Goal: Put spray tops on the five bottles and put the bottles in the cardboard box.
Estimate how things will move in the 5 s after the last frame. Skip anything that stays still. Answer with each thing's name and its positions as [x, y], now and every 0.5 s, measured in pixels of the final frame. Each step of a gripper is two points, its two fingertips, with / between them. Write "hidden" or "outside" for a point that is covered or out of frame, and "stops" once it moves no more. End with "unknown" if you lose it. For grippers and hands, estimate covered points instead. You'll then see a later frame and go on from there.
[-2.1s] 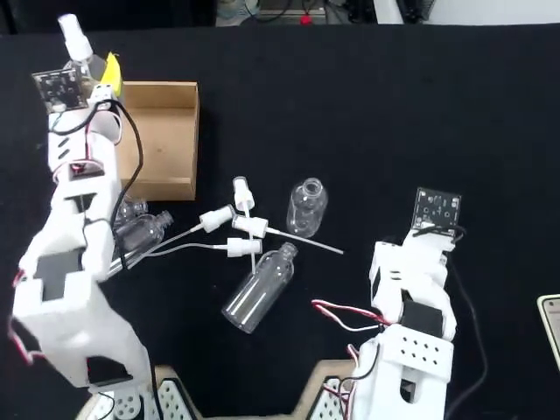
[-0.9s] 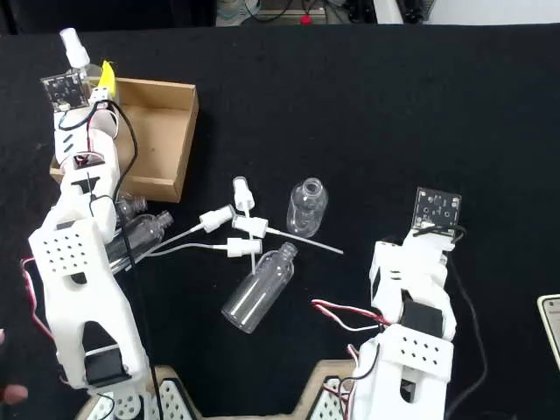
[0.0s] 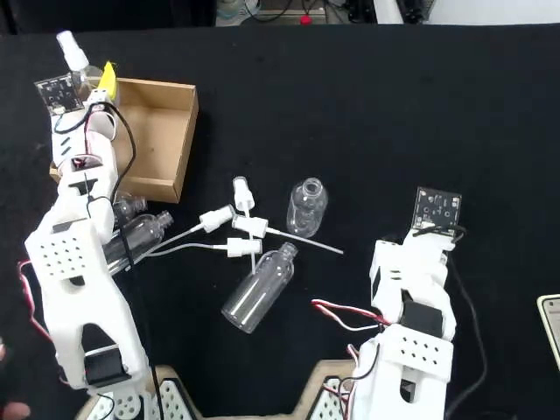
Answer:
clear bottle with white spray top: [89, 81] [101, 83] [98, 87] [98, 87] [98, 87] [98, 87] [98, 87] [98, 88] [93, 94] [86, 102] [86, 105]
clear plastic bottle: [99, 213] [99, 213] [99, 213] [99, 213] [99, 213] [99, 213] [99, 213] [99, 214] [98, 218] [98, 224] [98, 226]
left gripper: [69, 73]/[110, 62] [70, 79]/[129, 69] [68, 79]/[129, 69] [56, 102]/[119, 96] [44, 126]/[108, 122] [41, 142]/[96, 139] [49, 149]/[83, 143] [53, 159]/[78, 155] [58, 170]/[77, 169] [63, 176]/[78, 176] [67, 179]/[82, 179]

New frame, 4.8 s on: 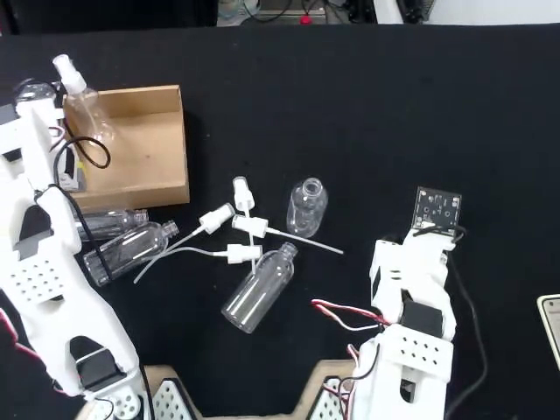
left gripper: [65, 178]/[80, 178] [70, 181]/[87, 180] [55, 179]/[87, 182] [72, 173]/[111, 176] [139, 159]/[177, 160] [165, 174]/[197, 174] [167, 180]/[196, 181] [148, 173]/[177, 174] [119, 159]/[147, 159] [110, 157]/[131, 156] [105, 151]/[124, 150]

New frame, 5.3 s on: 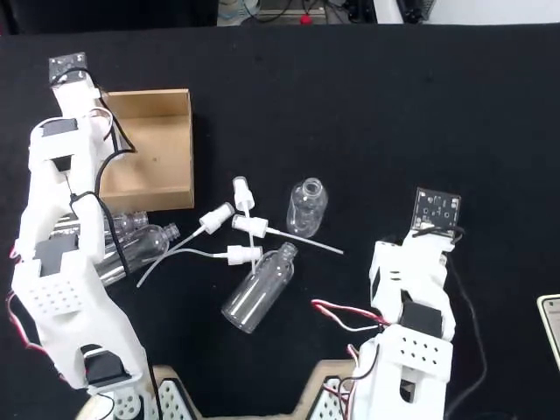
left gripper: [105, 147]/[124, 144] [106, 149]/[124, 146] [103, 147]/[121, 143] [101, 145]/[119, 141] [101, 143]/[119, 139] [99, 139]/[117, 134] [97, 133]/[115, 128] [99, 139]/[117, 134] [100, 144]/[119, 140] [105, 158]/[125, 156] [124, 166]/[146, 165]

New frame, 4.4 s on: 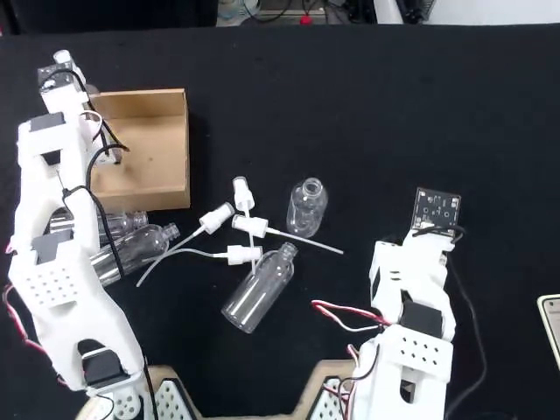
clear plastic bottle: [307, 208] [307, 208] [307, 208] [307, 208] [307, 208] [307, 208] [307, 208] [307, 208] [309, 204] [311, 199] [303, 192]
left gripper: [100, 156]/[119, 154] [119, 164]/[141, 163] [139, 173]/[162, 172] [187, 190]/[215, 196] [235, 208]/[268, 221] [260, 211]/[298, 233] [277, 206]/[320, 232] [287, 191]/[332, 217] [293, 184]/[336, 208] [299, 178]/[339, 200] [290, 171]/[332, 193]
right gripper: [390, 238]/[403, 241] [394, 238]/[407, 241] [399, 239]/[411, 241] [399, 239]/[411, 241] [399, 239]/[411, 241] [401, 235]/[414, 238] stops

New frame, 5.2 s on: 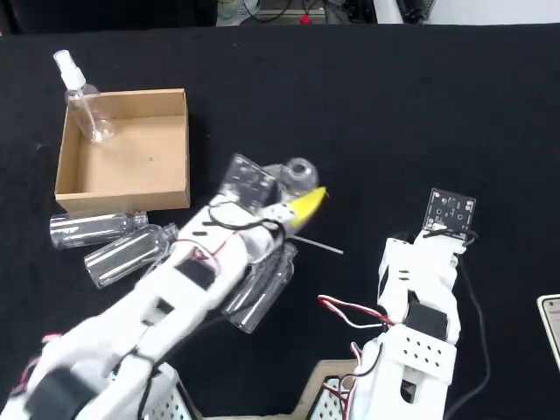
clear plastic bottle: [296, 187] [174, 182] [146, 211] stops
white spray top with tube: hidden [246, 210] [246, 210] [246, 210] [246, 210] [246, 210] [247, 210] [263, 191] [316, 188] [384, 220] [382, 228]
left gripper: [282, 165]/[326, 188] [156, 172]/[209, 178] [123, 207]/[172, 202] [122, 208]/[173, 205] stops
right gripper: [402, 234]/[414, 237] [402, 234]/[414, 237] [390, 207]/[404, 208] [265, 201]/[281, 195] [235, 184]/[260, 179] [231, 194]/[256, 191] [236, 199]/[252, 198] [255, 172]/[271, 171] [307, 162]/[325, 162] [379, 197]/[395, 198] [378, 208]/[394, 211]

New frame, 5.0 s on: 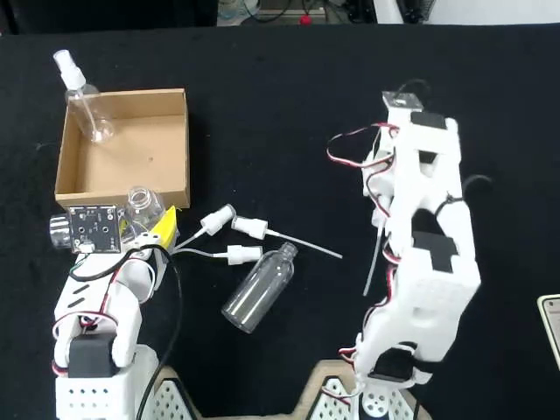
clear plastic bottle: [146, 214] [146, 214] [152, 215] [184, 223] [205, 229] [209, 230] [210, 230] [209, 232] stops
white spray top with tube: [382, 228] [382, 230] [382, 207] [301, 148] [261, 134] [240, 142] [233, 158] [217, 180] [212, 199] [210, 214] [210, 214]
left gripper: [123, 210]/[174, 207] [123, 210]/[174, 207] [130, 209]/[181, 207] [162, 212]/[212, 220] [184, 217]/[233, 229] [189, 218]/[238, 232] [190, 218]/[239, 232] stops
right gripper: [378, 208]/[394, 211] [378, 211]/[394, 213] [374, 185]/[391, 186] [288, 120]/[318, 119] [250, 105]/[287, 100] [229, 115]/[267, 109] [221, 133]/[257, 126] [202, 160]/[234, 149] [194, 184]/[223, 172] [192, 203]/[218, 189] [192, 203]/[218, 189]

